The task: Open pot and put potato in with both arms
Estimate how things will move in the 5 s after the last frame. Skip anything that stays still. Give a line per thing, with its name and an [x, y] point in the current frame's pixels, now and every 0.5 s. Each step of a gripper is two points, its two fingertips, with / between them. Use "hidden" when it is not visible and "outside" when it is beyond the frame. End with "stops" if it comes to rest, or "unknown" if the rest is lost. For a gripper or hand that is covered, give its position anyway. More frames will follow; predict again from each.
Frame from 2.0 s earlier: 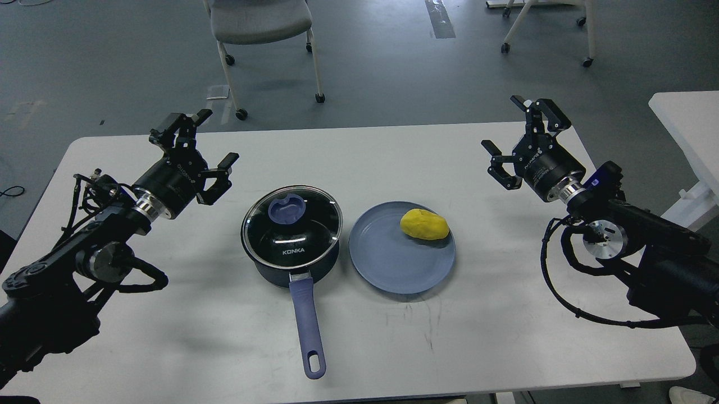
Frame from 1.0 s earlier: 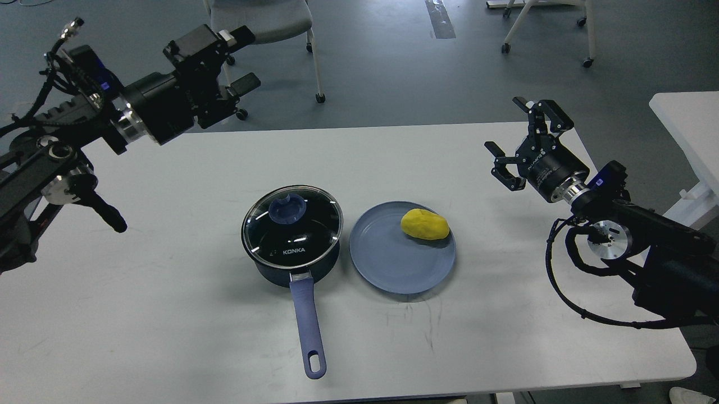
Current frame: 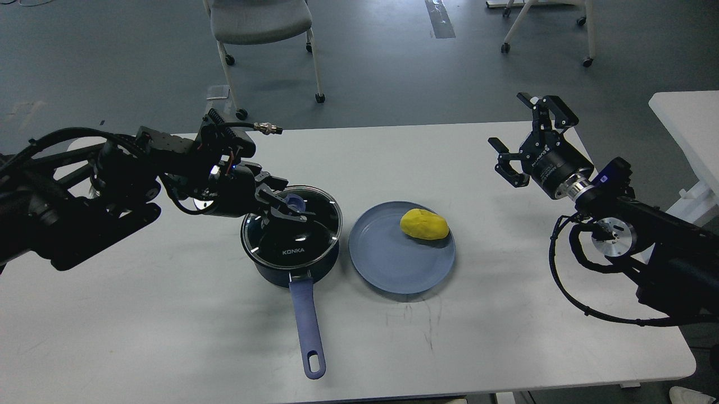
glass lid with blue knob: [291, 227] [290, 223] [288, 214] [224, 226] [161, 237] [143, 250] [144, 257] [152, 261] stops
robot's left gripper: [323, 217]/[297, 186] [318, 220]/[301, 200] [310, 209]/[297, 194] [236, 181]/[221, 165] [166, 215]/[148, 203] [165, 235]/[146, 224] [167, 242]/[141, 230] [178, 225]/[144, 215] [182, 49]/[193, 95] [166, 77]/[195, 119] [163, 77]/[192, 119]
robot's right gripper: [533, 99]/[503, 140] [536, 100]/[506, 141] [535, 100]/[506, 141] [536, 100]/[506, 141] [536, 101]/[506, 142] [536, 102]/[507, 143] [536, 102]/[507, 143] [536, 102]/[507, 142] [536, 96]/[507, 138] [522, 106]/[504, 150] [447, 161]/[480, 161]

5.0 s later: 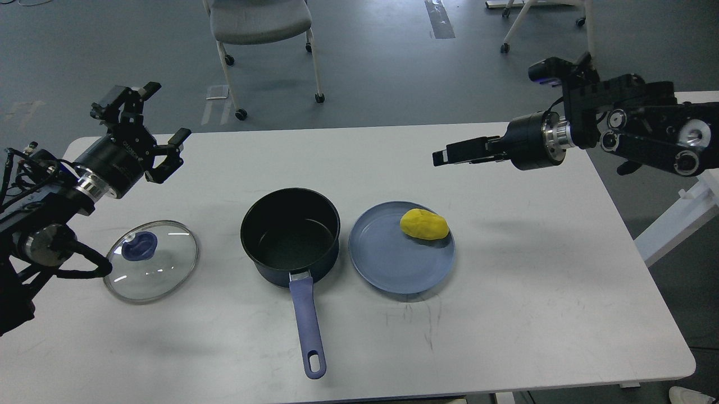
yellow potato: [425, 224] [425, 224] [425, 224] [416, 217] [396, 198] [375, 179] [321, 191] [314, 195] [309, 200] [270, 226] [281, 219]
robot's left gripper: [163, 77]/[192, 119] [154, 74]/[184, 116] [148, 72]/[178, 115] [149, 72]/[179, 115] [146, 71]/[176, 115] [135, 68]/[166, 111] stops
robot's right gripper: [447, 164]/[479, 162] [437, 209]/[462, 177] [426, 234]/[447, 201] [420, 243]/[439, 211] [425, 233]/[431, 223] [387, 187]/[394, 179] [313, 197]/[325, 191] [312, 192]/[328, 191] [310, 186]/[338, 188] [295, 173]/[327, 177] [426, 57]/[434, 93]

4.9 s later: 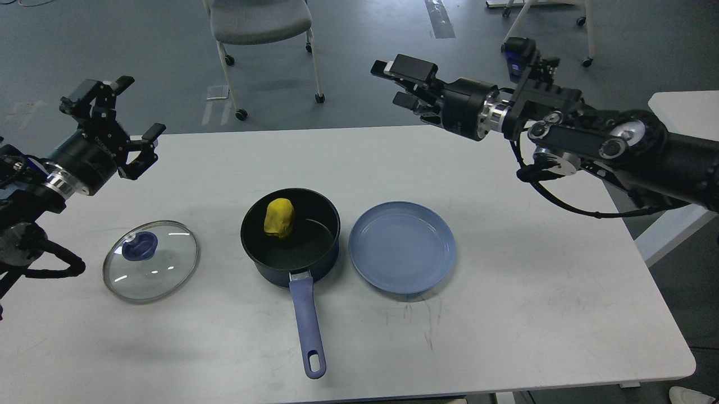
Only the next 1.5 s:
yellow potato: [279, 218] [291, 225] [304, 233] [311, 237]
robot's left gripper: [136, 70]/[167, 113] [142, 73]/[172, 116] [166, 84]/[195, 125] unknown
robot's right gripper: [395, 67]/[412, 97] [507, 71]/[491, 114] [525, 115]/[499, 156] unknown

